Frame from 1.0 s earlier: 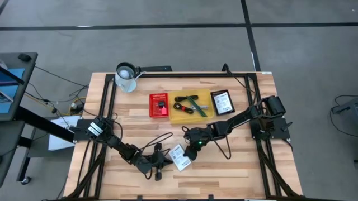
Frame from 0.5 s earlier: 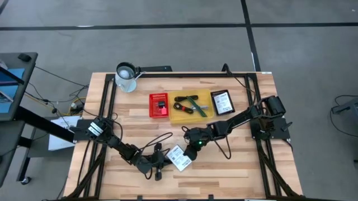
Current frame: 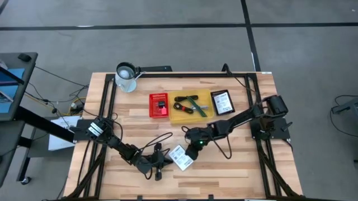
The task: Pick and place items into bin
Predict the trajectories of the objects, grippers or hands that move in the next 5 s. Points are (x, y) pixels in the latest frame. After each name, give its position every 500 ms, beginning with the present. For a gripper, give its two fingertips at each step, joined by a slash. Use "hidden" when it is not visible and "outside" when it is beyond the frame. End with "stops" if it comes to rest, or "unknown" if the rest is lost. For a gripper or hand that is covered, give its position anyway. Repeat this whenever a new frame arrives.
white-labelled hard drive: (181, 157) (193, 139) (211, 114) (221, 103) stops
robot's left gripper: (172, 161)/(172, 161) (172, 161)/(172, 161) (172, 161)/(172, 161) (172, 161)/(172, 161) (172, 161)/(172, 161) (172, 161)/(172, 161) (171, 148)/(171, 148) (154, 115)/(154, 115) (146, 114)/(146, 114) stops
robot's right gripper: (186, 154)/(186, 153) (196, 139)/(196, 138) (217, 114)/(217, 113) (226, 97)/(226, 97) (225, 99)/(226, 98) (223, 100)/(227, 97) (224, 86)/(228, 81) (234, 90)/(236, 84) (224, 107)/(224, 101) (223, 103)/(224, 98) (222, 108)/(223, 103)

